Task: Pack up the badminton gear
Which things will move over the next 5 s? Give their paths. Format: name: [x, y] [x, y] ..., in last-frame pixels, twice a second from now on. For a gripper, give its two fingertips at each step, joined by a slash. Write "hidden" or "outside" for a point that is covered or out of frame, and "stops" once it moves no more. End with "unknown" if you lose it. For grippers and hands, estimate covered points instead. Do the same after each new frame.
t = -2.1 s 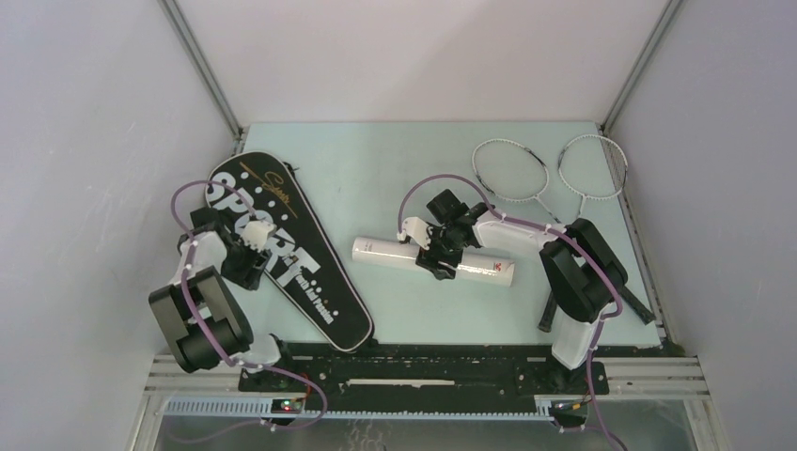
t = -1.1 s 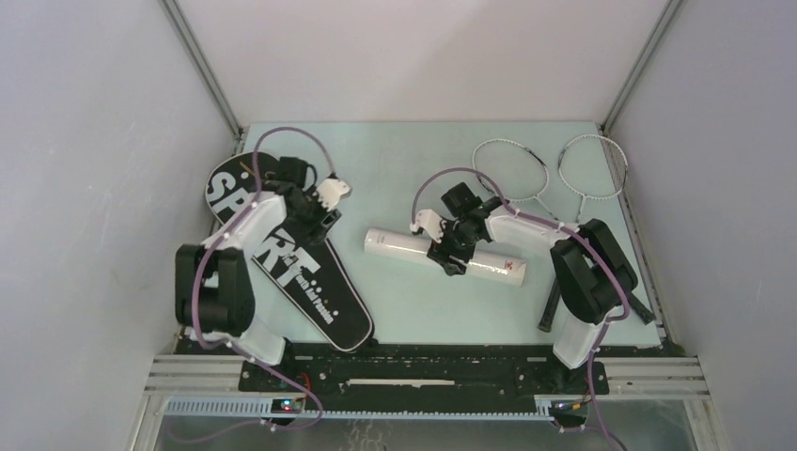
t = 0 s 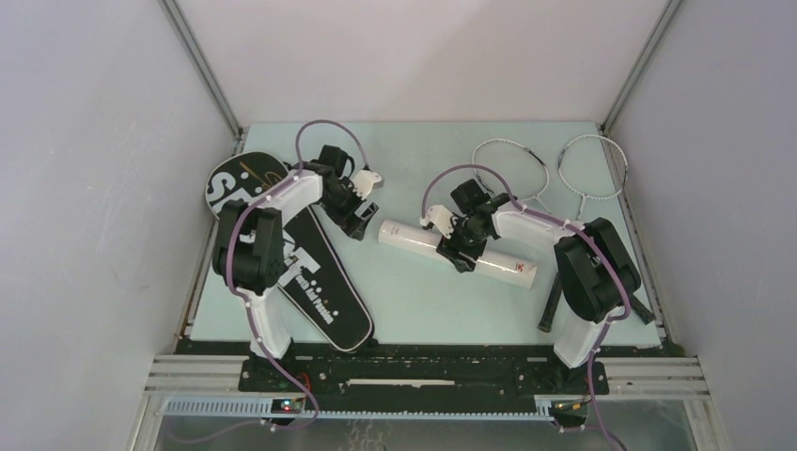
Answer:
clear plastic tube lid: [356, 229] [356, 229] [356, 229] [356, 229] [356, 229] [355, 227] [353, 220] [350, 213] [353, 202] [362, 187] [378, 167]
robot's left gripper: [344, 220]/[362, 237] [335, 216]/[355, 225] [289, 188]/[316, 194] [248, 188]/[280, 190] [248, 190]/[281, 193] [250, 190]/[282, 193] [251, 192]/[283, 195] [259, 197]/[288, 199] [302, 195]/[315, 190] [337, 176]/[339, 167] [351, 153]/[345, 142]
robot's right gripper: [460, 269]/[467, 250] [460, 270]/[467, 248] [393, 224]/[402, 193] [351, 243]/[361, 216] [352, 247]/[364, 222] [352, 246]/[364, 223] [353, 242]/[364, 224] [354, 234]/[365, 218] [352, 206]/[362, 192] [358, 199]/[366, 187] [384, 183]/[392, 174]

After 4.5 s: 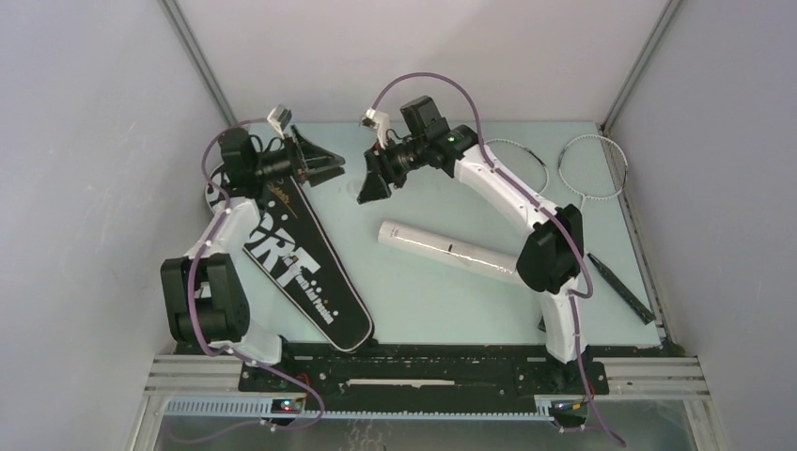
clear plastic tube lid: [362, 186] [380, 165] [388, 159] [391, 162] [392, 163] [387, 165] [371, 173] [358, 194] [355, 218] [357, 232] [357, 241]
robot's left gripper: [344, 170]/[344, 160] [356, 156]/[349, 144] [392, 162]/[384, 149] [392, 158]/[388, 152] [391, 155]/[390, 155] [389, 158]/[389, 158] [373, 166]/[373, 166] [360, 183]/[360, 183] [357, 213]/[357, 213] [360, 226]/[360, 226] [360, 240]/[360, 240]
robot's right gripper: [360, 199]/[369, 188] [389, 178]/[397, 168] [393, 172]/[399, 161] [395, 174]/[402, 163] [396, 174]/[403, 164] [397, 179]/[407, 162] [426, 212]/[440, 188] [445, 254]/[457, 227] [449, 269]/[458, 243] [453, 263]/[457, 249] [451, 252]/[454, 233]

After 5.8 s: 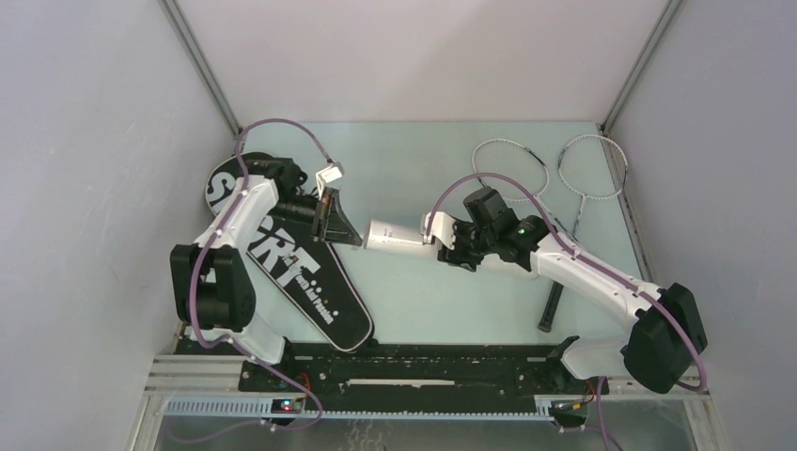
clear plastic tube lid: [360, 242] [364, 239] [368, 237] [373, 232] [378, 225] [381, 222] [382, 220] stops
robot's left gripper: [362, 242]/[362, 242] [367, 238]/[367, 238] [372, 238]/[372, 238] [375, 233]/[375, 233] [379, 230]/[379, 230] [381, 228]/[378, 232] [384, 227]/[380, 235] [380, 225]/[376, 232] stops
robot's right gripper: [449, 262]/[452, 243] [447, 263]/[450, 245] [448, 267]/[451, 249] [448, 269]/[452, 252] [447, 272]/[452, 257] [448, 273]/[453, 258] [450, 274]/[455, 260] [449, 269]/[454, 255] stops

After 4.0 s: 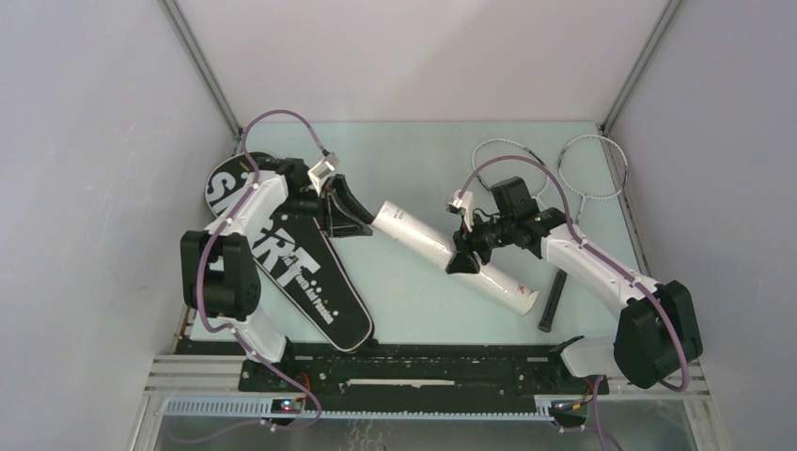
clear plastic tube lid: [377, 216] [377, 216] [377, 216] [374, 216] [372, 218] [371, 219] [366, 233] [361, 247] stops
robot's left gripper: [377, 223]/[374, 231] [379, 225]/[376, 233] [376, 222]/[373, 231] [369, 218]/[366, 228] [369, 216]/[366, 227] [369, 224]/[368, 226] [367, 228]/[367, 228] [340, 219]/[340, 226] [326, 210]/[339, 215] [345, 220]/[359, 223] [327, 218]/[344, 221]

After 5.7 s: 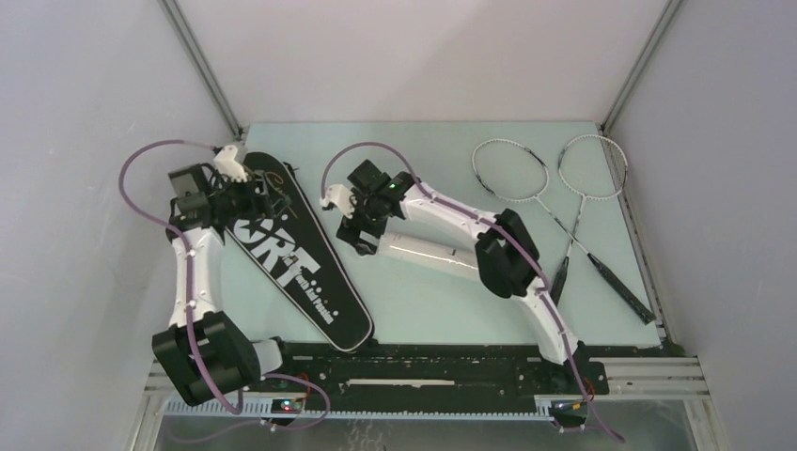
clear plastic tube lid: [361, 247] [361, 247] [358, 237] [355, 226] [357, 209] [371, 183] [376, 176] [385, 176] stops
robot's left gripper: [268, 199]/[289, 199] [259, 202]/[279, 200] [260, 202]/[280, 200] [264, 204]/[283, 202] [302, 196]/[311, 190] [348, 156]/[343, 148] [368, 164]/[361, 155] [369, 165]/[363, 156] [378, 170]/[373, 162] [385, 172]/[382, 169] [385, 171]/[385, 171]
robot's right gripper: [361, 252]/[368, 225] [358, 261]/[365, 236] [360, 262]/[365, 241] [360, 258]/[366, 240] [362, 202]/[369, 186] [374, 187]/[380, 174] [377, 188]/[382, 176] [385, 190]/[390, 177] stops

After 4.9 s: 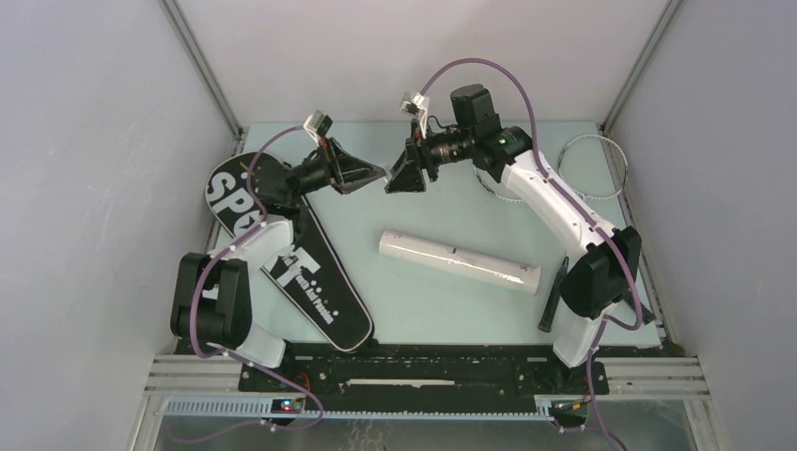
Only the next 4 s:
clear plastic tube lid: [386, 174] [377, 182] [370, 224] [364, 253] [362, 250] [362, 240] [364, 235] [368, 235] [372, 234]
robot's left gripper: [385, 171]/[385, 171] [380, 181]/[380, 181] [370, 242]/[370, 242] [367, 246]/[367, 246] [366, 248]/[366, 248] [364, 229]/[364, 229] [370, 228]/[370, 228] [374, 229]/[374, 229] [377, 229]/[377, 229]
robot's right gripper: [387, 188]/[391, 173] [407, 212]/[417, 187] [427, 271]/[435, 242] [426, 268]/[430, 248] [425, 255]/[428, 232] stops

